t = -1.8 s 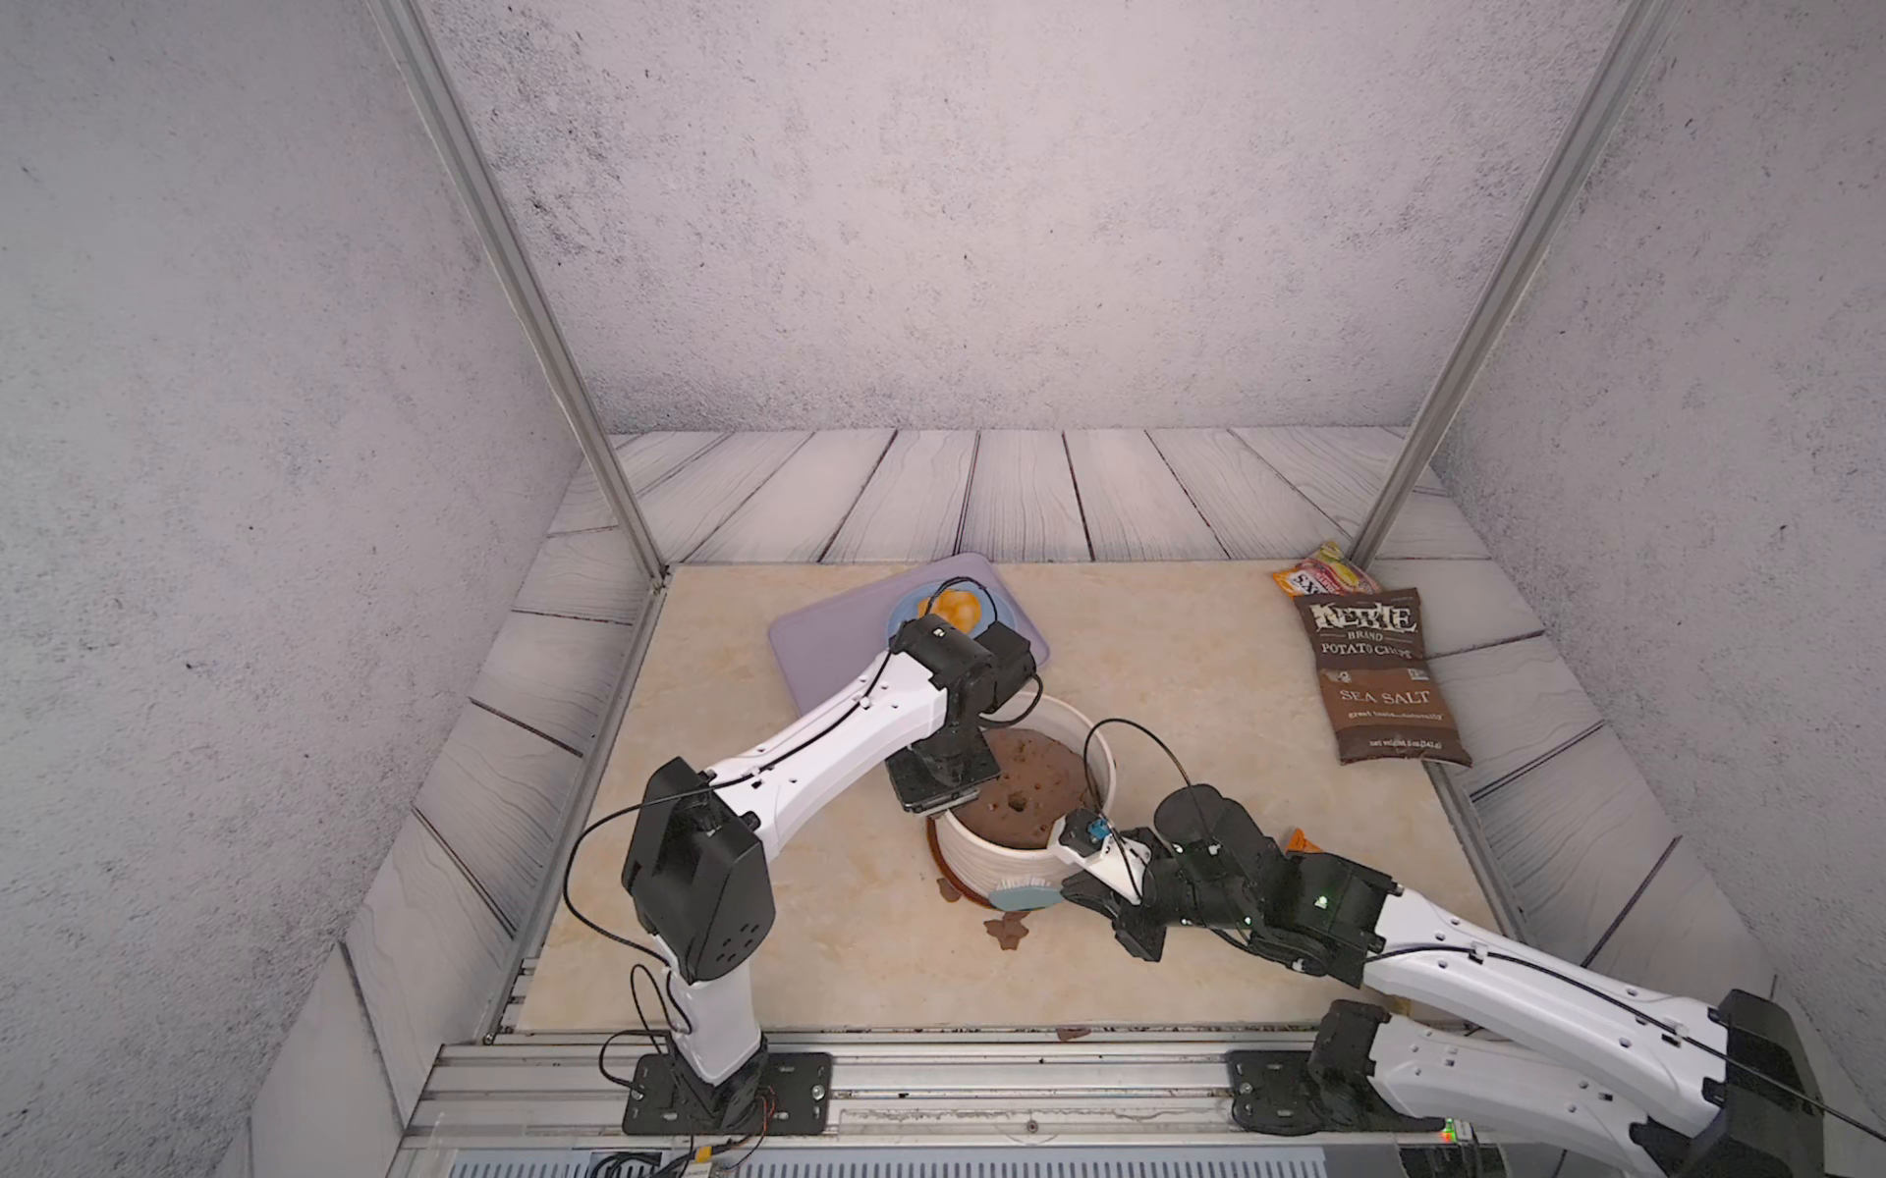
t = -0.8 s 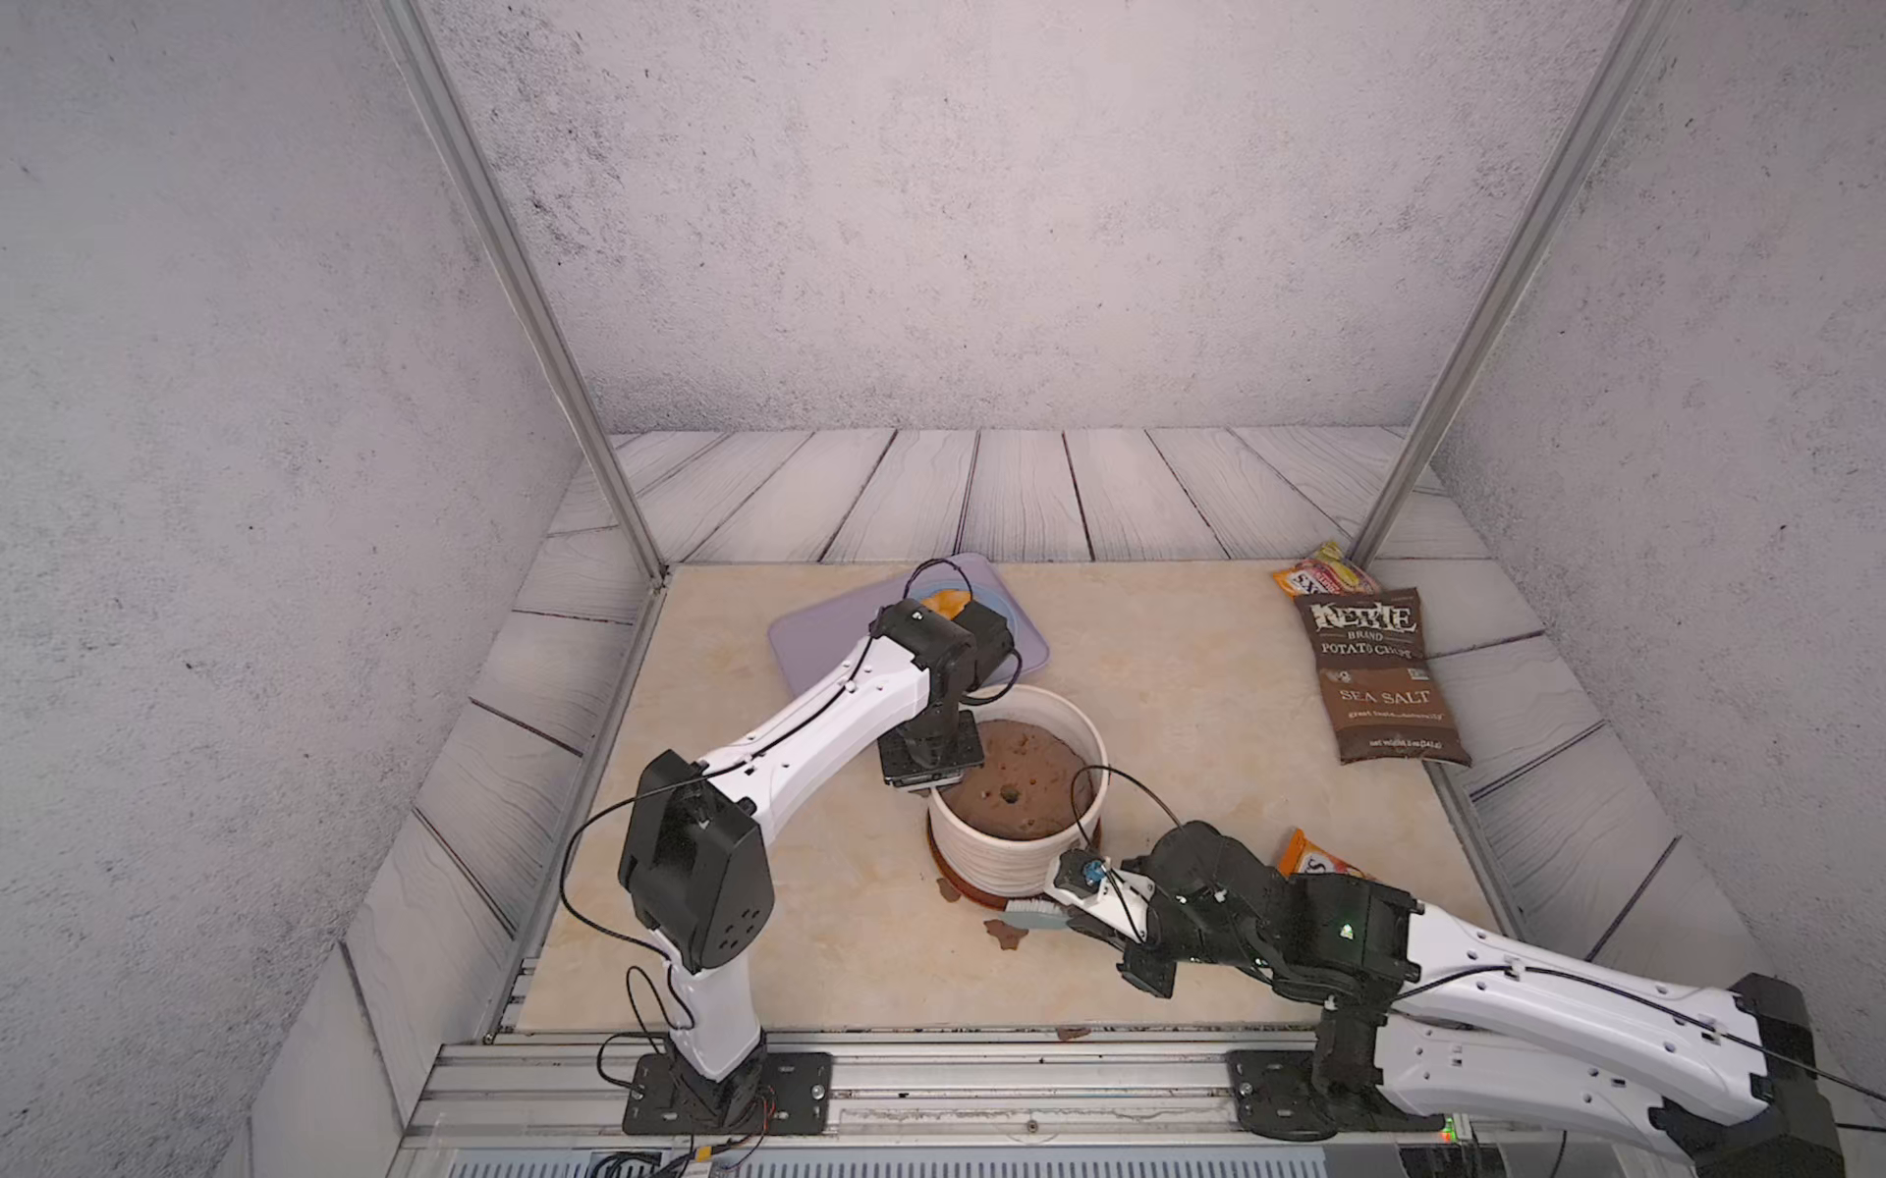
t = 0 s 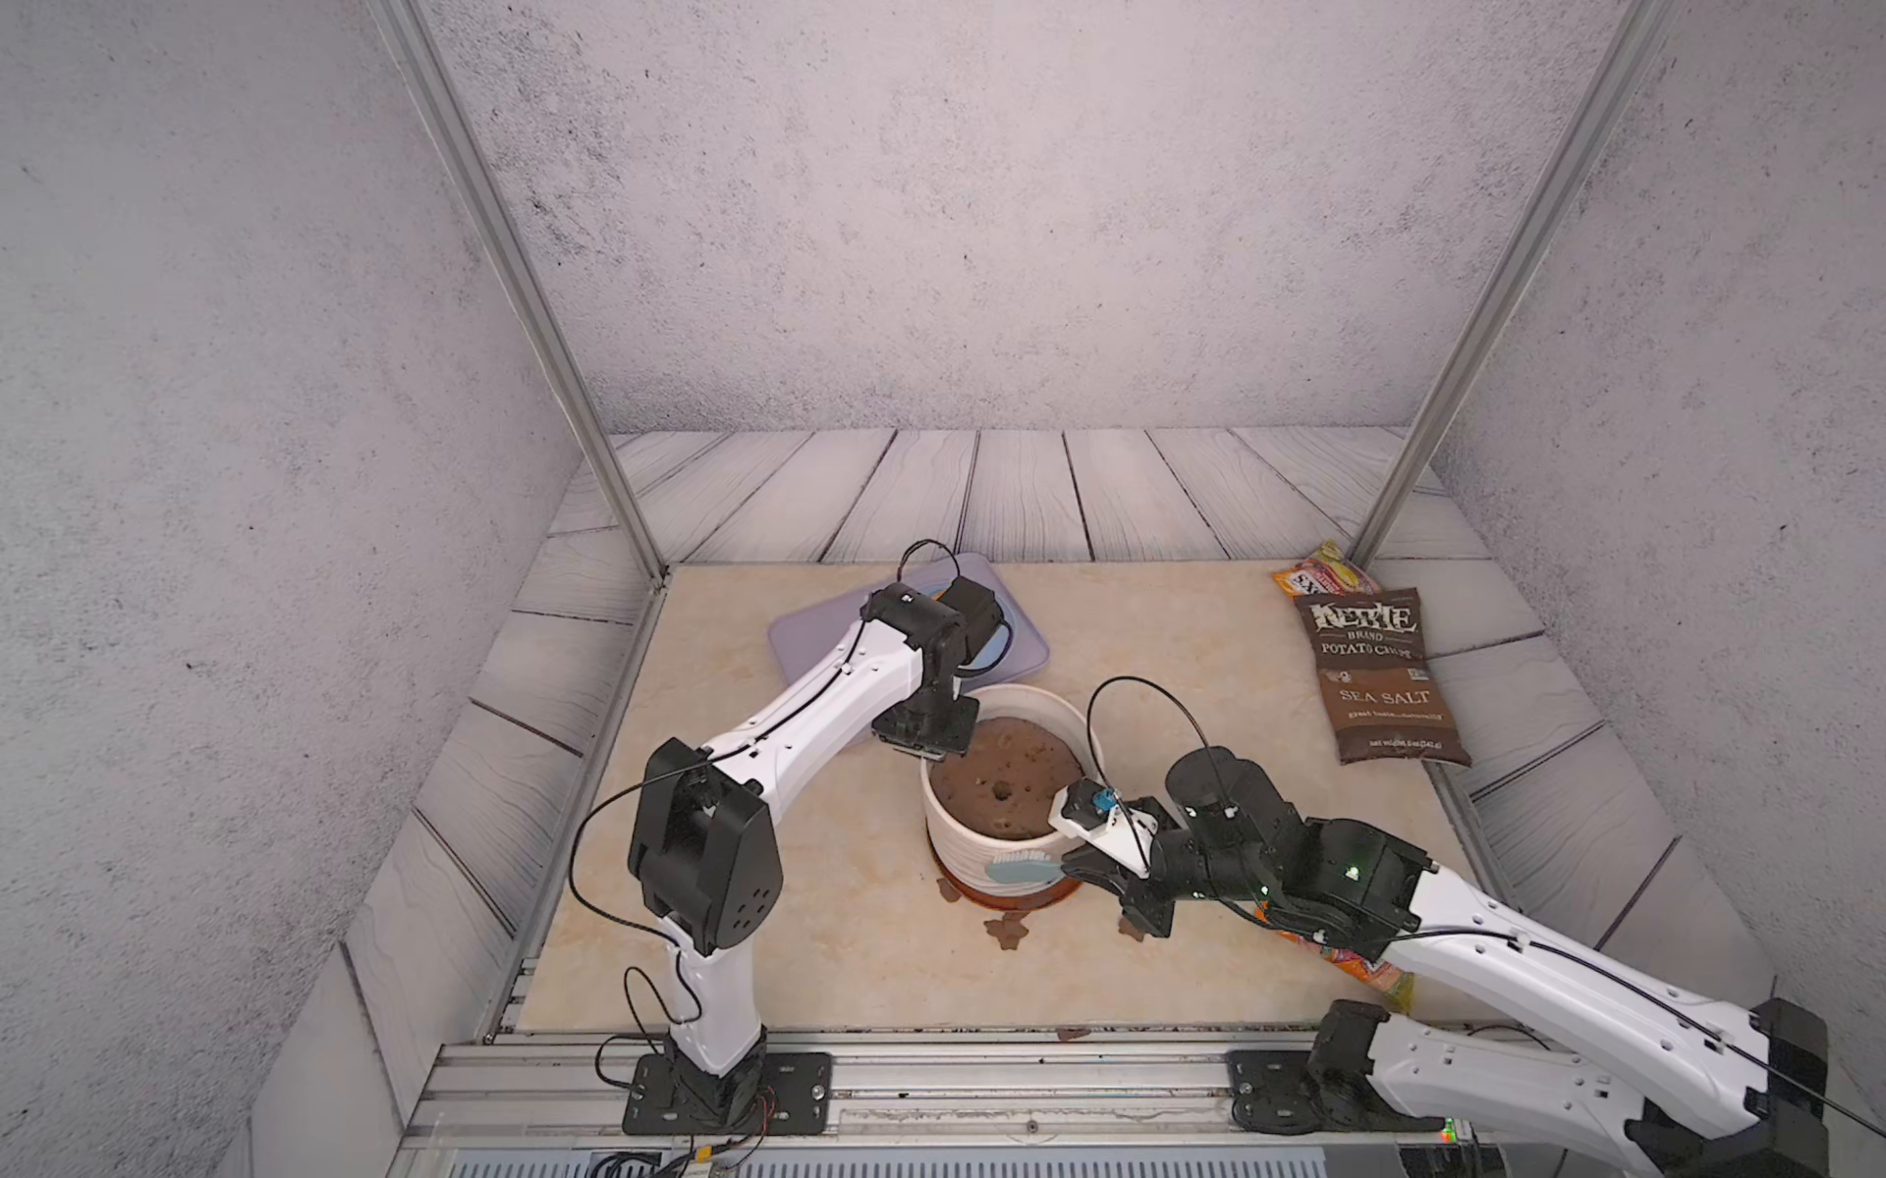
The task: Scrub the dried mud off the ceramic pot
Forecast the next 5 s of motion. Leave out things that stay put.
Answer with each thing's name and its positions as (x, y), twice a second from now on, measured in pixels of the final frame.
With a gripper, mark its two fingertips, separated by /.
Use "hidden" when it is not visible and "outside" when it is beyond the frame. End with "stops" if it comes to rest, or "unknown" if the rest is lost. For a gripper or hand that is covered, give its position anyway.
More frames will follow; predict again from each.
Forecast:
light blue scrub brush: (1058, 866) (1055, 872) (1048, 864) (1043, 856) (1060, 873) (1052, 913) (1037, 915) (1035, 901) (1041, 895) stops
robot's left gripper: (925, 755)/(934, 757) (926, 751)/(936, 754) (928, 748)/(937, 751) (929, 748)/(938, 751) (929, 748)/(938, 751) (930, 745)/(939, 749) (936, 735)/(943, 740) (935, 724)/(947, 735) (905, 702)/(953, 725) (902, 774)/(954, 766) (912, 828)/(936, 815)
robot's right gripper: (1066, 866)/(1066, 865) (1066, 870)/(1067, 869) (1068, 914)/(1068, 913) (1050, 856)/(1050, 855) (1070, 868)/(1070, 868) (1065, 929)/(1065, 928) (1037, 907)/(1037, 907) (1043, 904)/(1044, 903) (1048, 900)/(1049, 899) stops

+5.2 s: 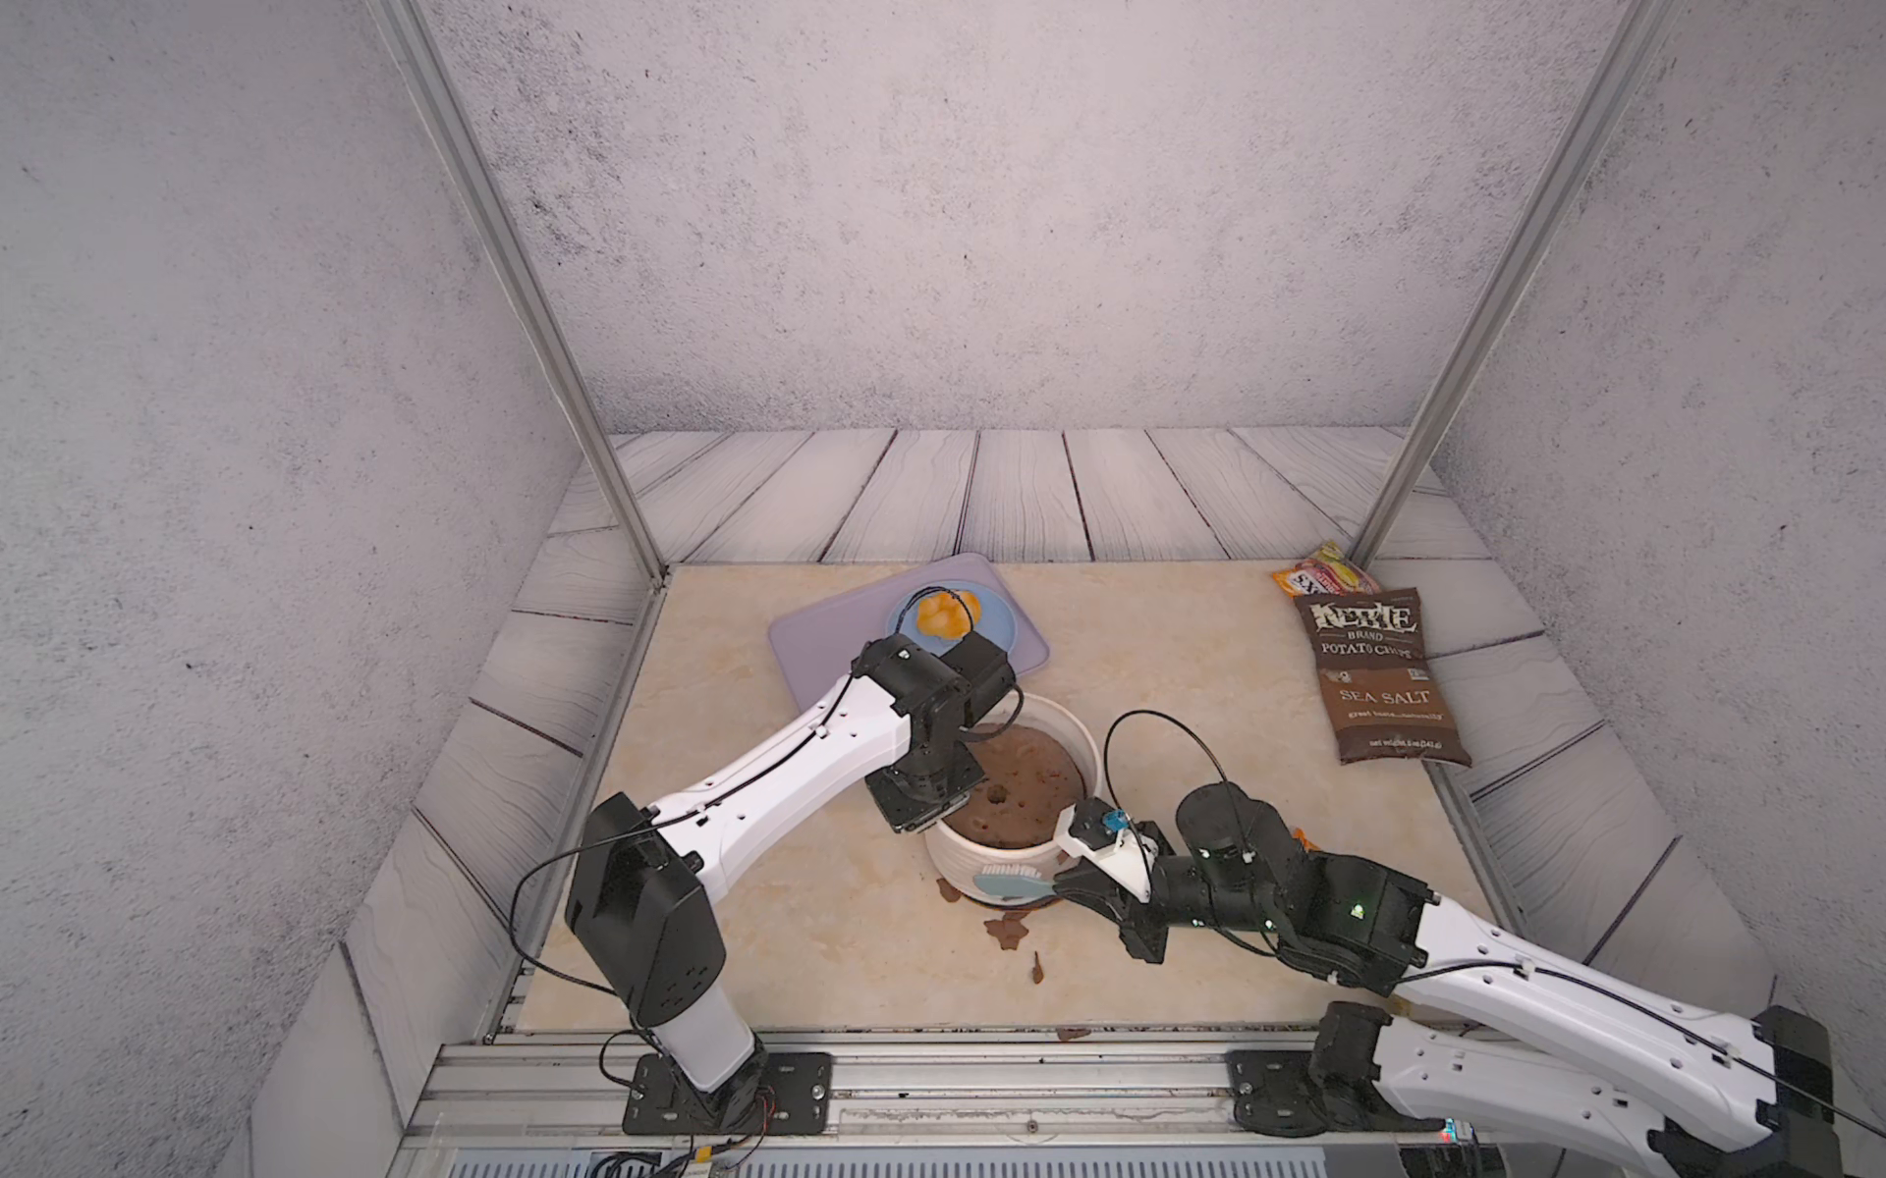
robot's left gripper: (925, 825)/(937, 818) (927, 821)/(935, 817) (925, 808)/(934, 805) (927, 795)/(936, 793) (926, 783)/(935, 782) (928, 772)/(937, 772) (932, 757)/(941, 758) (935, 752)/(943, 754) (934, 749)/(942, 751) (934, 739)/(942, 743) (938, 729)/(945, 734)

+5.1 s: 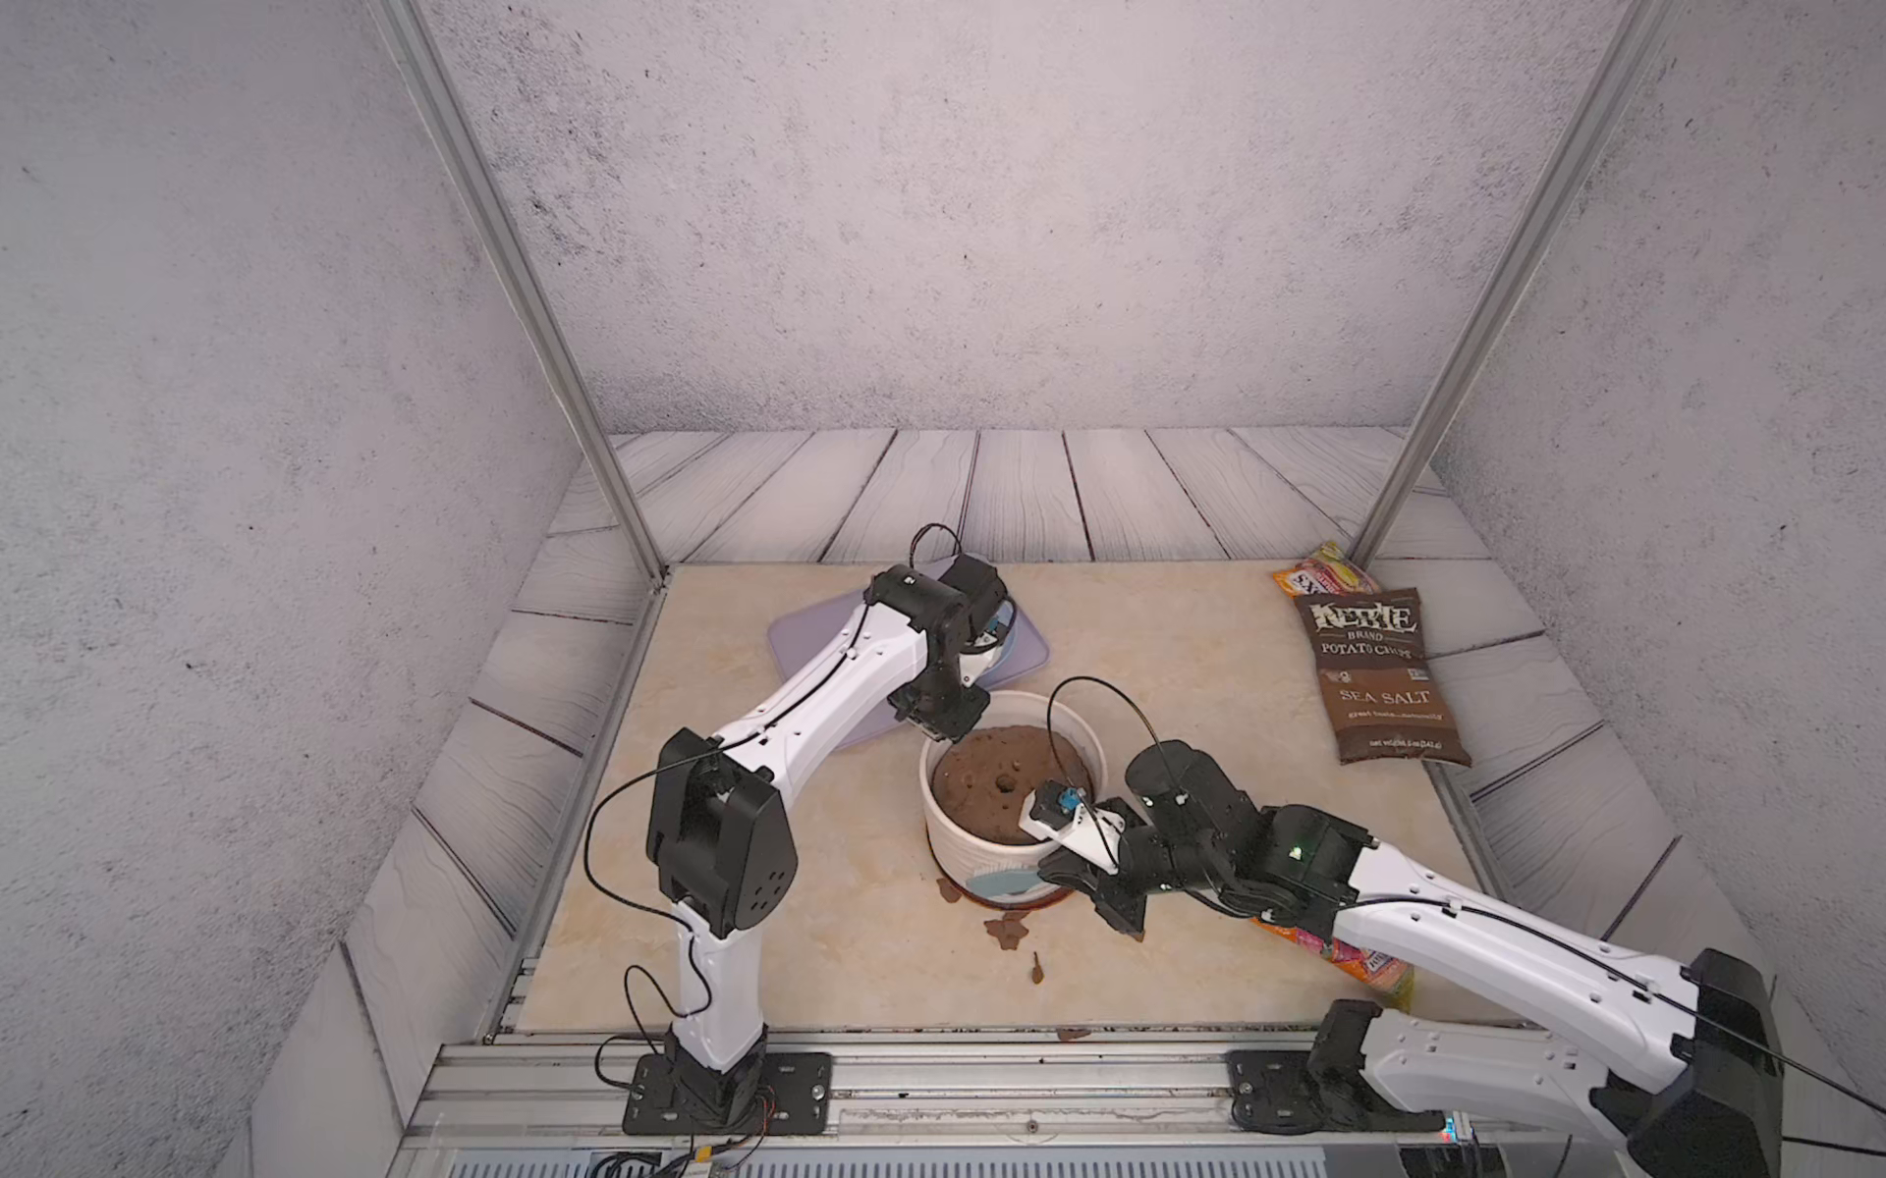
light blue scrub brush: (1037, 875) (1060, 897) (1083, 920) (1087, 925) (1102, 904) (1102, 898) (1091, 899) (1083, 906) (1081, 907) (1093, 883) (1152, 814)
robot's left gripper: (939, 729)/(945, 734) (939, 730)/(946, 734) (939, 729)/(946, 734) (938, 728)/(945, 733) (937, 726)/(946, 732) (945, 718)/(951, 725) (960, 706)/(965, 713) (963, 702)/(968, 711) (949, 684)/(970, 721) (930, 646)/(973, 708) (839, 641)/(908, 682)
robot's right gripper: (1043, 872)/(1043, 871) (1057, 891)/(1057, 890) (1082, 912)/(1083, 911) (1094, 929)/(1094, 928) (1109, 912)/(1110, 911) (1109, 905)/(1110, 904) (1093, 908)/(1094, 907) (1088, 912)/(1088, 911) (1089, 911)/(1089, 910) (1098, 896)/(1099, 895) (1186, 789)/(1186, 788)

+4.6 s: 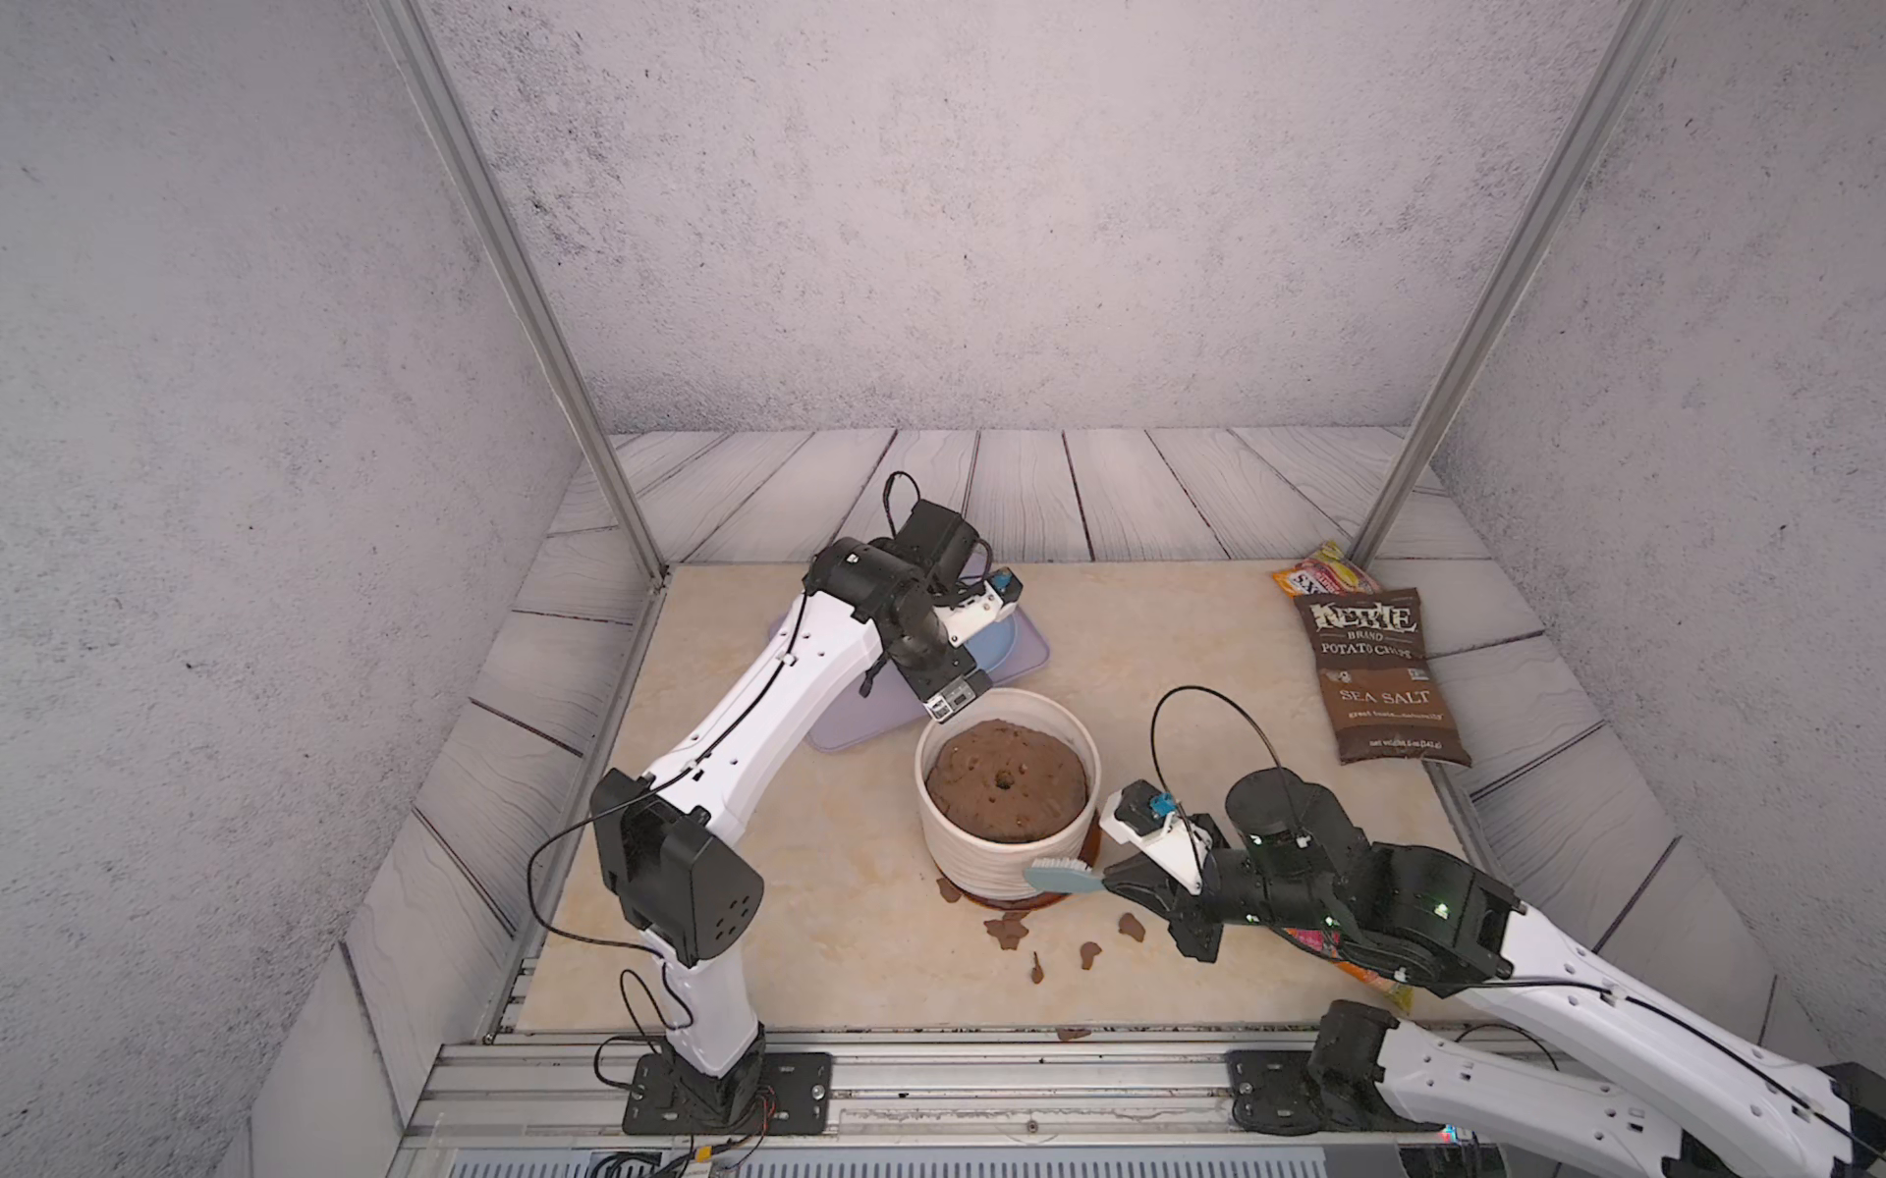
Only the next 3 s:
light blue scrub brush: (1096, 878) (1166, 798) (1183, 756) (1143, 765) (1136, 773) stops
robot's left gripper: (920, 638)/(966, 700) (826, 650)/(898, 683) (813, 725)/(888, 735) (825, 735)/(898, 742) (829, 746)/(901, 752) (831, 749)/(902, 756) (791, 740)/(864, 745)
robot's right gripper: (1106, 883)/(1107, 882) (1199, 761)/(1199, 761) (1182, 751)/(1183, 751) (1141, 766)/(1142, 767) (1140, 783)/(1152, 796) (1148, 785)/(1171, 813) (1200, 732)/(1258, 765)

